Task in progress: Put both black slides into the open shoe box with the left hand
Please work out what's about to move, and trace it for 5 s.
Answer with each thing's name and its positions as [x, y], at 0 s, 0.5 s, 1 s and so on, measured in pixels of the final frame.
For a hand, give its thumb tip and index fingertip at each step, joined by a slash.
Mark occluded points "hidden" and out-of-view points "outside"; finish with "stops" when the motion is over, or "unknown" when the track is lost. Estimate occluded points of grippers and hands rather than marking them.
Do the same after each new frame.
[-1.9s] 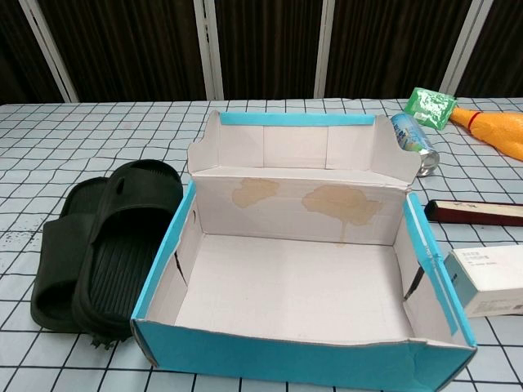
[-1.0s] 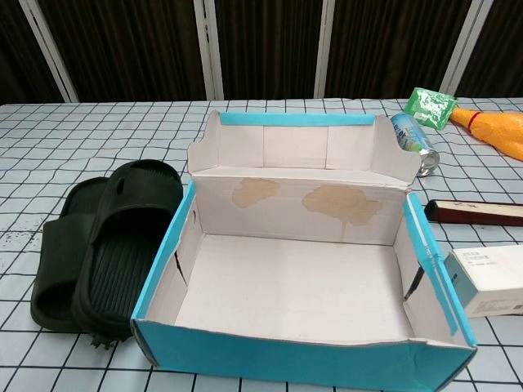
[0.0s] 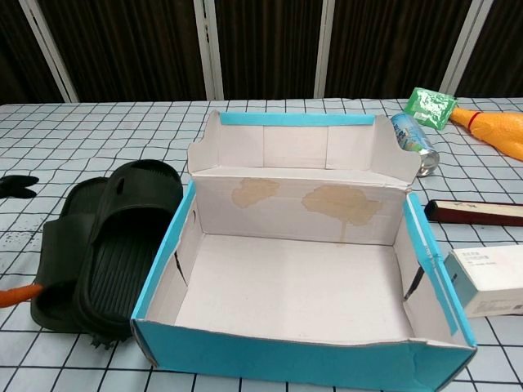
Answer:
black slide: [77, 255] [77, 255] [77, 255] [77, 255] [81, 247] [82, 245] [86, 243] [86, 243] [81, 242] [59, 230] [11, 183]
black slide with frayed heel: [127, 249] [127, 249] [127, 249] [127, 249] [127, 247] [127, 247] [127, 247] [127, 247] [127, 248] [126, 251] [123, 259]
left robot hand: [42, 287]/[36, 194] [45, 281]/[21, 201] [56, 285]/[37, 207] [54, 286]/[35, 216] [54, 278]/[34, 216] [55, 270]/[29, 188] [67, 264]/[60, 193] [70, 274]/[64, 206] [67, 278]/[58, 209] [52, 278]/[47, 204] outside

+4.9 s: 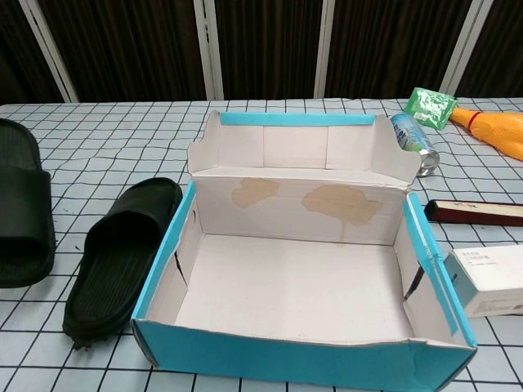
black slide: [12, 204] [5, 99] [110, 72] [244, 63] [306, 86] [302, 132] [296, 155] [311, 162] [318, 167] [309, 180] [297, 189]
left robot hand: outside outside [102, 109]/[196, 59] [160, 99]/[274, 73] [205, 123]/[326, 109] [210, 157]/[314, 159] [216, 171]/[306, 182] [230, 175]/[317, 191] [238, 181]/[324, 197] [234, 191]/[320, 208] [224, 204]/[313, 211]

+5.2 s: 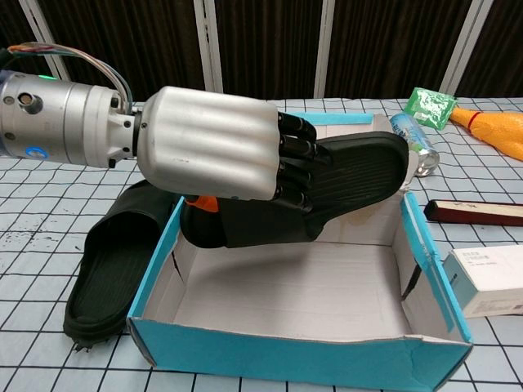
black slide: [293, 190] [296, 203] [292, 221] [287, 228] [286, 221] [285, 215] [286, 222] stops
blue shoe box: [297, 259] [299, 259] [299, 259] [294, 260] [293, 254] [293, 247] stops
left robot hand: [219, 209]/[311, 208] [223, 218]/[314, 224] [222, 235]/[311, 244] [219, 240]/[305, 250] [217, 226]/[307, 237] [213, 205]/[312, 217] [209, 193]/[316, 206] [143, 151]/[267, 108] [49, 157]/[110, 89] [60, 179]/[76, 131] [101, 198]/[115, 161]

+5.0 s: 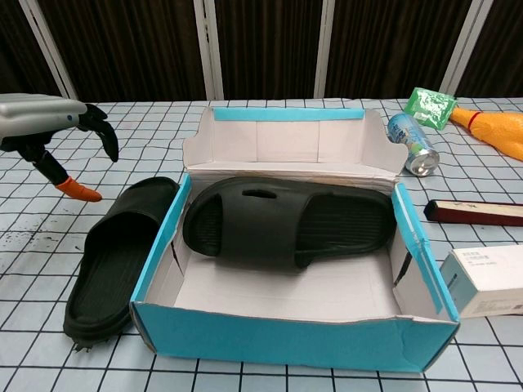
black slide with frayed heel: [123, 259] [123, 259] [122, 258] [123, 256] [132, 252] [136, 253] [138, 253] [141, 253] [141, 253] [141, 253] [134, 254]
left robot hand: [101, 198]/[115, 161] [110, 216]/[119, 172] [118, 224]/[127, 180] [130, 220]/[132, 185] [136, 207]/[135, 185] [129, 201]/[127, 175] [135, 208]/[133, 181] [140, 205]/[139, 176] [137, 213]/[139, 182] [139, 218]/[144, 186] [134, 222]/[143, 190]

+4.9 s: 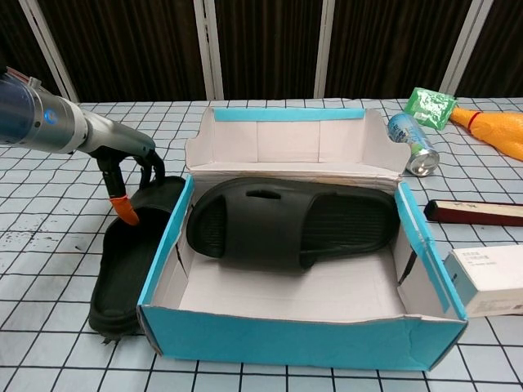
black slide with frayed heel: [138, 255] [119, 252] [96, 232] [69, 136] [157, 37] [217, 65] [262, 122] [299, 162] [306, 193] [314, 221] [315, 243]
left robot hand: [137, 223]/[143, 190] [120, 218]/[143, 187] [94, 198]/[121, 165] [65, 101]/[110, 59] [113, 5]/[192, 0] [170, 42]/[298, 24] [238, 100]/[357, 89] [290, 143]/[400, 143] [300, 179]/[411, 181] [311, 210]/[420, 214] [313, 236]/[420, 241]

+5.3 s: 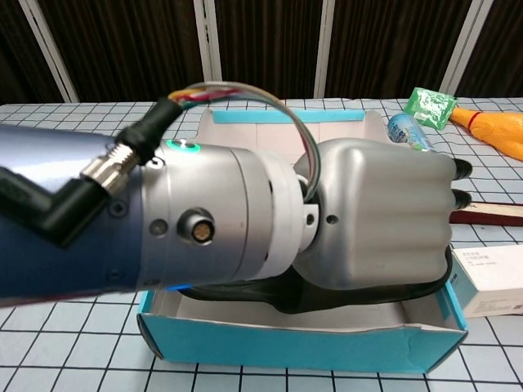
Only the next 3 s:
black slide with frayed heel: [309, 259] [297, 279] [291, 277] [296, 266] [295, 279] stops
left robot hand: [306, 253]/[413, 260] [295, 276]/[393, 284] [289, 276]/[405, 288] [293, 264]/[441, 280] [273, 223]/[443, 208] outside outside

